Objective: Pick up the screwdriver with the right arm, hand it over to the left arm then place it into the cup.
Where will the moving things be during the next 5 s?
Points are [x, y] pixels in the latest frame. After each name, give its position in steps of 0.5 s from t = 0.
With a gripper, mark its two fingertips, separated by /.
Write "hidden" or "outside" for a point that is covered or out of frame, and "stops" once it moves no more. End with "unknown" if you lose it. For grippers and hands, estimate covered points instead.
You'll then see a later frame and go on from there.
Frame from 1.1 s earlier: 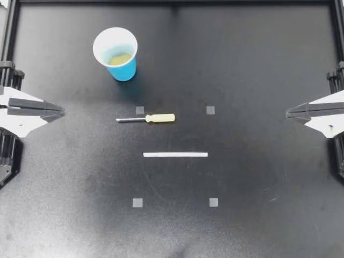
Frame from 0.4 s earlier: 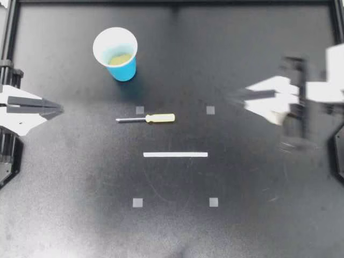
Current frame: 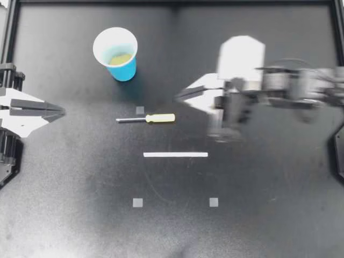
yellow-handled screwdriver: [147, 119] [147, 119] [147, 119] [147, 119] [146, 118] [144, 121] [143, 121] [131, 120] [131, 121] [129, 116] [123, 91]
robot's left gripper: [56, 110]/[55, 115] [56, 113]/[56, 117] [57, 114]/[56, 118] [57, 114]/[56, 118] [57, 114]/[56, 119] [67, 101]/[65, 138] [83, 100]/[82, 137] [113, 101]/[112, 137] [120, 115]/[119, 124] [119, 117]/[119, 119] [112, 88]/[113, 90]
robot's right gripper: [180, 100]/[180, 97] [149, 125]/[152, 97] [149, 132]/[152, 107] [150, 128]/[152, 105] [151, 120]/[152, 116] [150, 125]/[151, 121] [158, 127]/[158, 122] [144, 128]/[144, 123] [144, 128]/[144, 123] [143, 133]/[144, 116] [168, 131]/[170, 93]

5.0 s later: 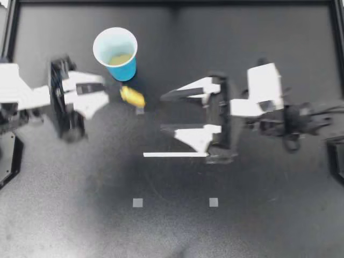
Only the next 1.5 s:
yellow-handled screwdriver: [123, 91] [102, 34] [104, 40] [107, 46]
robot's left gripper: [112, 88]/[113, 90] [92, 29]/[93, 31] [96, 19]/[108, 36] [103, 31]/[115, 52]
robot's right gripper: [168, 131]/[170, 93] [191, 127]/[191, 88] [190, 127]/[191, 89] [188, 128]/[189, 91]

